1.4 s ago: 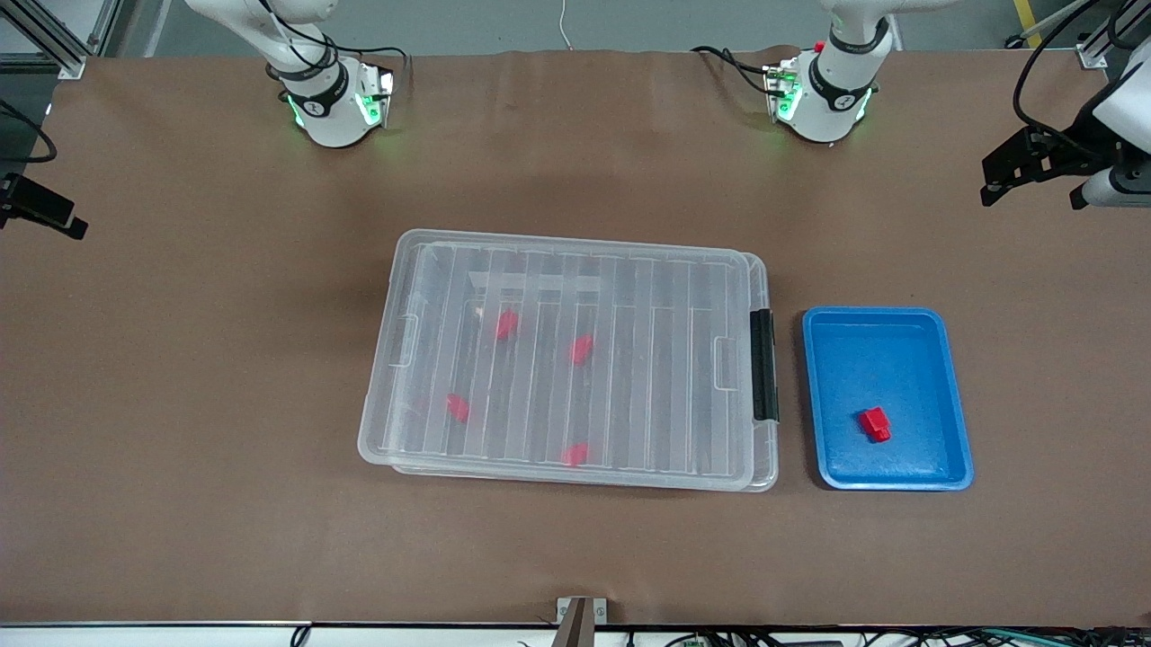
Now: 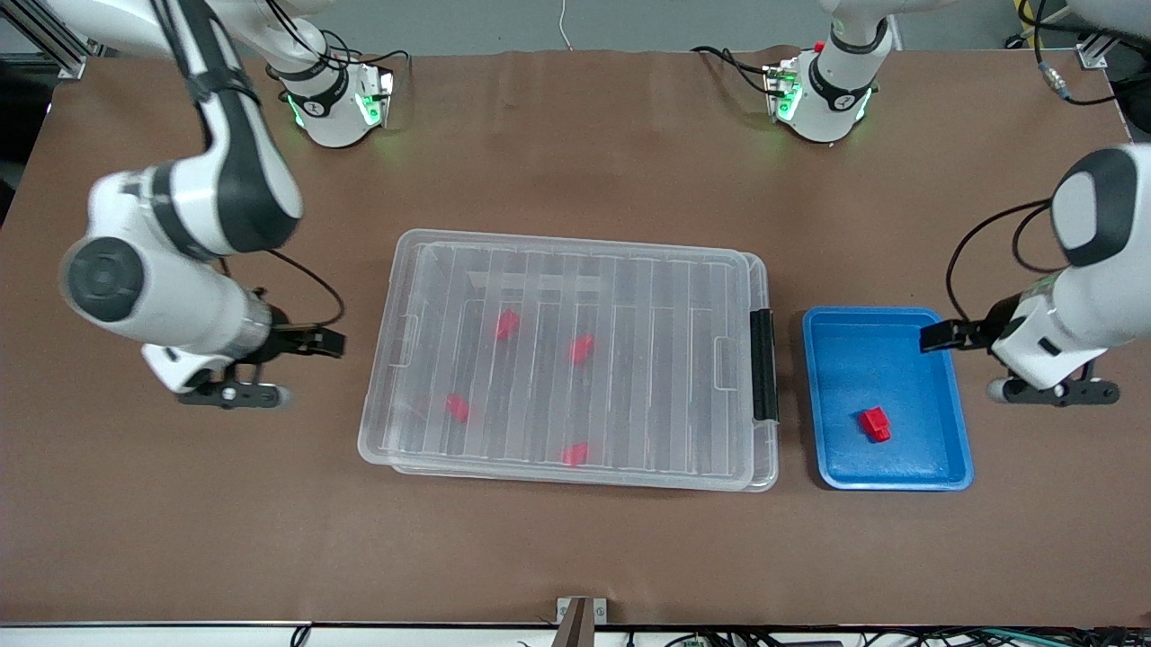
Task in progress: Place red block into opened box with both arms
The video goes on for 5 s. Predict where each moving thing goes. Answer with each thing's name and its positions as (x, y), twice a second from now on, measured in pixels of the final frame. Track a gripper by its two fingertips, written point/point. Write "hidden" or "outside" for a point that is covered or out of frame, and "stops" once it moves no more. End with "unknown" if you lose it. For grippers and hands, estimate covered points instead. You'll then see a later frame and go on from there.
clear plastic box lid: (565, 358) (563, 358) (561, 358) (538, 357) (481, 355) (444, 354) stops
red block: (876, 424) (876, 426) (877, 427) (882, 431) (883, 427) (869, 403) hidden hidden (685, 383) hidden (685, 376)
robot's left gripper: (924, 346)/(986, 347) (878, 392)/(929, 392) (858, 407)/(900, 405) (857, 421)/(879, 419) (881, 428)/(899, 426) (800, 375)/(820, 372) (695, 346)/(715, 345) (664, 358)/(682, 360) (672, 366)/(690, 368) (658, 371)/(708, 377) (702, 362)/(763, 366)
robot's right gripper: (274, 348)/(333, 349) (331, 358)/(386, 357) (335, 358)/(389, 358) (310, 358)/(364, 359) (248, 357)/(303, 360) (217, 360)/(271, 361) (152, 355)/(215, 359) (38, 245)/(104, 266) (26, 206)/(98, 220) (15, 206)/(88, 218) (38, 222)/(108, 231)

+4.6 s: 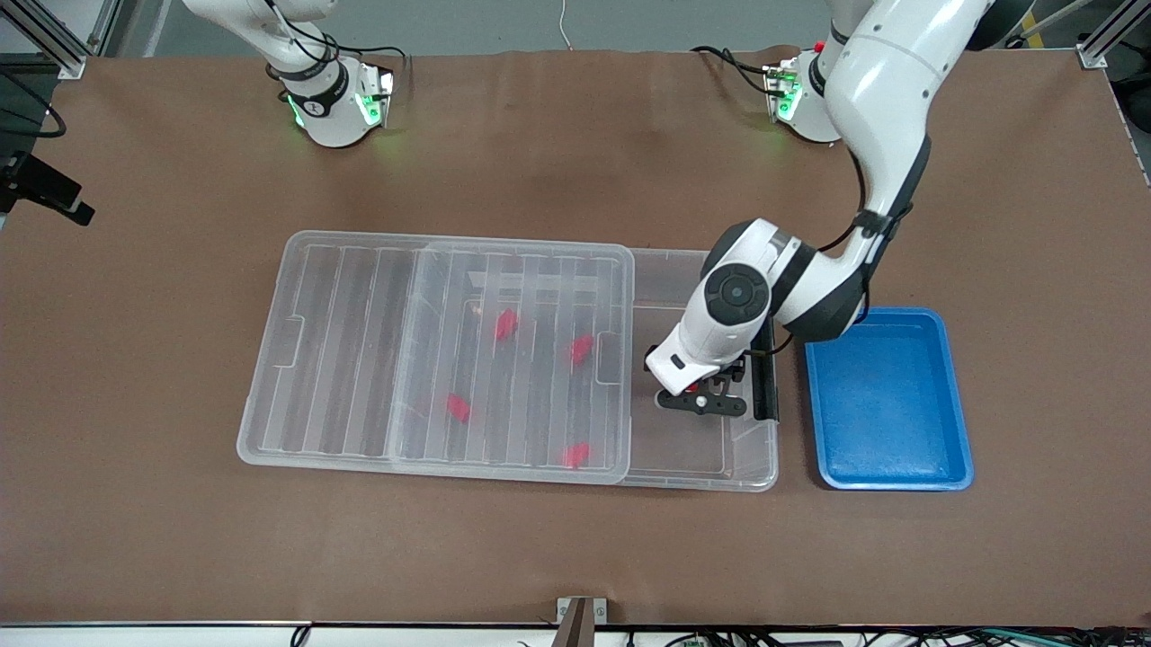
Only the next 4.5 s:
clear plastic box lid: (444, 354) (444, 354) (444, 354) (448, 354) (474, 354) (500, 356) (525, 358) (549, 359) stops
robot's left gripper: (660, 372)/(711, 378) (718, 358)/(782, 361) (892, 337)/(968, 340) (971, 279)/(1050, 275) (971, 219)/(1049, 215) (957, 201)/(1034, 200) stops
robot's right gripper: (15, 206)/(88, 218) (60, 243)/(127, 249) (190, 350)/(205, 349) (242, 351)/(243, 350) (295, 349)/(296, 349) (340, 350)/(341, 349) (358, 357)/(361, 356) (218, 338)/(262, 335) (68, 228)/(133, 242) (2, 173)/(70, 191)

